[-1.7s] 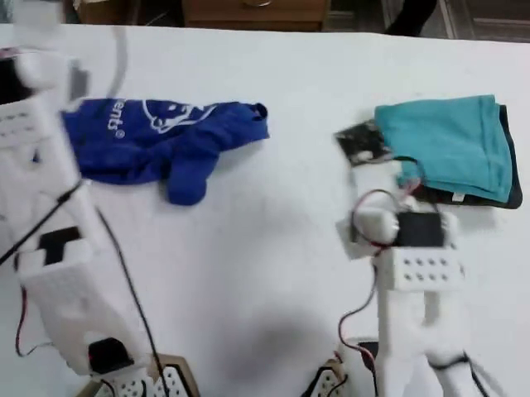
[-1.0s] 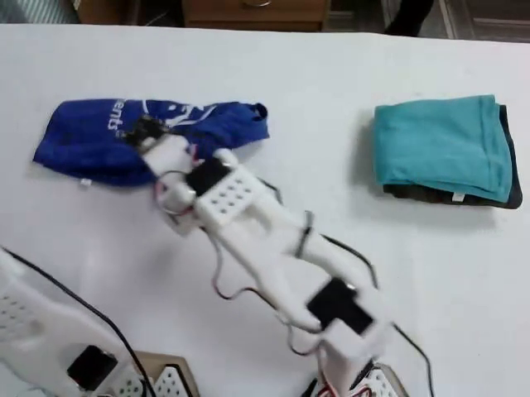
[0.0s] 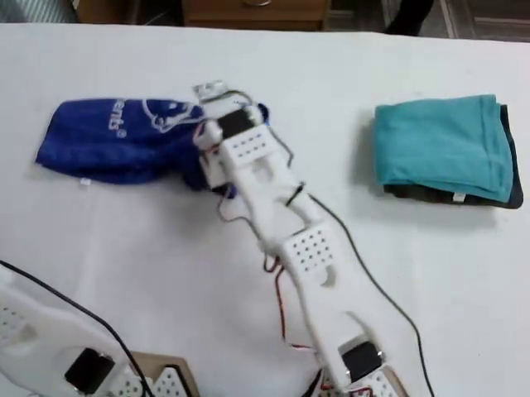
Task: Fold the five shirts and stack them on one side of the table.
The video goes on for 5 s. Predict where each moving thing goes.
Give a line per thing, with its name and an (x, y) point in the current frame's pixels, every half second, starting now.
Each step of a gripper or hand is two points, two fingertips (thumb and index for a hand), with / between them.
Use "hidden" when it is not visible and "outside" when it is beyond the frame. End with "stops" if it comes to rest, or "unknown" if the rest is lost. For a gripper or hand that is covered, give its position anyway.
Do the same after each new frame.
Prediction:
blue printed T-shirt: (152, 143) (154, 143) (154, 143) (156, 143) (158, 143) (159, 143) (162, 141) (166, 136) (204, 155) (228, 169) (228, 170)
left gripper: outside outside outside outside outside outside outside outside (102, 164)/(83, 170) (144, 195)/(122, 197) (160, 232)/(150, 230)
right gripper: (225, 172)/(235, 168) (238, 156)/(253, 151) (230, 162)/(248, 154) (240, 164)/(250, 160) (248, 160)/(255, 157) (250, 156)/(257, 154) (263, 142)/(270, 140) (287, 120)/(293, 118) (346, 150)/(352, 150) (379, 177)/(385, 177) (379, 178)/(385, 178)

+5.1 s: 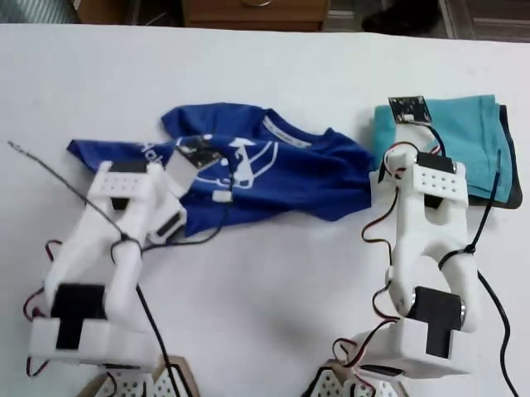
blue printed T-shirt: (228, 170) (228, 166) (228, 165) (228, 165) (228, 165) (228, 164) (231, 160) (233, 154) (240, 177) (231, 192) (229, 198)
left gripper: (155, 239)/(151, 237) (148, 208)/(138, 207) (165, 217)/(146, 209) (185, 232)/(156, 216) (166, 238)/(143, 220) (154, 219)/(139, 208) (144, 189)/(139, 188) (134, 193)/(129, 191) (144, 230)/(139, 228) (143, 262)/(138, 259) (141, 257)/(135, 254)
right gripper: (378, 179)/(384, 179) (378, 179)/(384, 179) (378, 179)/(384, 179) (378, 179)/(384, 179) (378, 179)/(384, 179) (378, 179)/(384, 179) (379, 179)/(385, 179) (399, 158)/(405, 158) (396, 182)/(402, 182) (381, 214)/(387, 215) (378, 220)/(384, 220)
human hand: outside outside outside outside outside outside outside outside (273, 19)/(259, 22) (314, 4)/(299, 10) outside

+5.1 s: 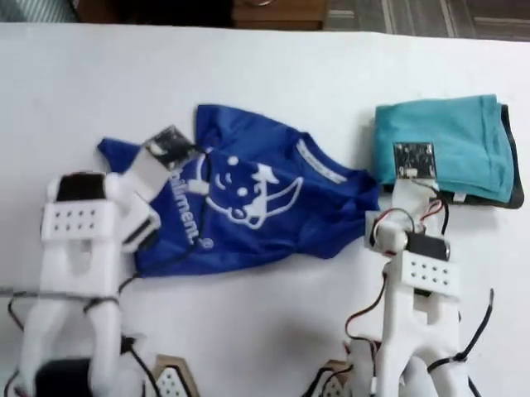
blue printed T-shirt: (229, 198) (228, 200) (227, 202) (227, 202) (227, 202) (227, 202) (231, 190) (239, 172) (251, 179) (248, 237) (265, 230)
left gripper: (141, 256)/(135, 253) (155, 258)/(137, 252) (156, 284)/(135, 272) (162, 295)/(139, 285) (167, 316)/(146, 299) (162, 301)/(148, 292) (151, 259)/(142, 254) (130, 209)/(125, 207) (74, 175)/(67, 173) (18, 170)/(8, 168) (39, 171)/(30, 165)
right gripper: (378, 220)/(383, 221) (378, 220)/(383, 221) (378, 220)/(383, 221) (378, 220)/(383, 221) (378, 220)/(383, 221) (378, 220)/(383, 221) (376, 205)/(383, 205) (382, 170)/(389, 169) (430, 127)/(443, 129) (499, 170)/(522, 178) (499, 171)/(522, 179)

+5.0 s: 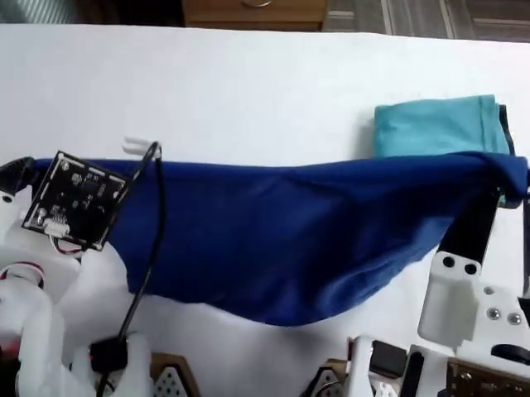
blue printed T-shirt: (265, 230) (265, 273) (236, 210) (212, 160) (208, 151) (220, 182) (221, 188) (222, 191) (222, 194) (222, 197) (221, 198)
left gripper: (39, 171)/(30, 165) (29, 213)/(19, 209) (57, 128)/(48, 125) (85, 70)/(80, 68) (90, 63)/(85, 62) (106, 134)/(102, 132) (101, 168)/(96, 166) (100, 190)/(95, 188) (101, 209)/(96, 207) (104, 229)/(99, 226) (111, 239)/(98, 236)
right gripper: (499, 171)/(522, 179) (495, 230)/(515, 229) (419, 110)/(436, 110) (366, 45)/(375, 44) (358, 49)/(366, 47) (342, 114)/(349, 113) (334, 157)/(340, 155) (333, 187)/(339, 186) (333, 215)/(339, 213) (333, 244)/(339, 241) (331, 263)/(342, 258)

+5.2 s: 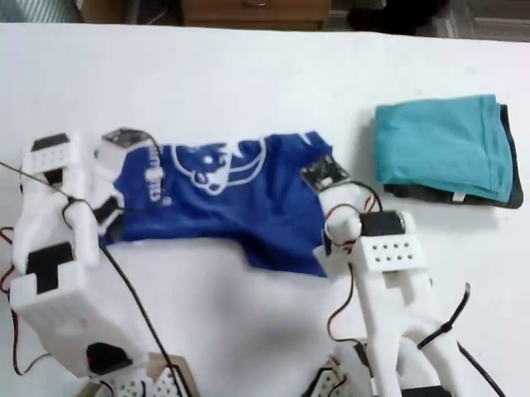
blue printed T-shirt: (221, 198) (221, 198) (221, 198) (226, 195) (227, 193) (227, 191) stops
left gripper: (115, 238)/(95, 233) (95, 176)/(75, 175) (108, 168)/(96, 168) (109, 166)/(102, 166) (108, 171)/(99, 171) (107, 176)/(97, 176) (106, 181)/(94, 181) (111, 204)/(98, 204) (114, 222)/(101, 222) stops
right gripper: (329, 263)/(345, 256) (331, 221)/(348, 214) (316, 154)/(330, 150) (303, 153)/(312, 151) (300, 163)/(309, 160) (296, 172)/(306, 169) (292, 182)/(302, 178) (279, 226)/(288, 220) (270, 259)/(279, 251) (272, 258)/(280, 251) (270, 254)/(278, 248)

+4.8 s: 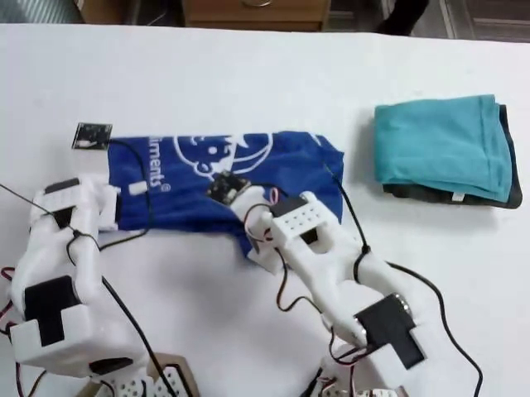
right gripper: (271, 261)/(279, 255) (269, 243)/(277, 237) (268, 246)/(276, 240) (267, 259)/(276, 251) (286, 244)/(296, 237) (307, 209)/(315, 204) (305, 177)/(314, 173) (300, 150)/(310, 147) (315, 134)/(325, 132) (312, 154)/(322, 151) (258, 239)/(268, 232)

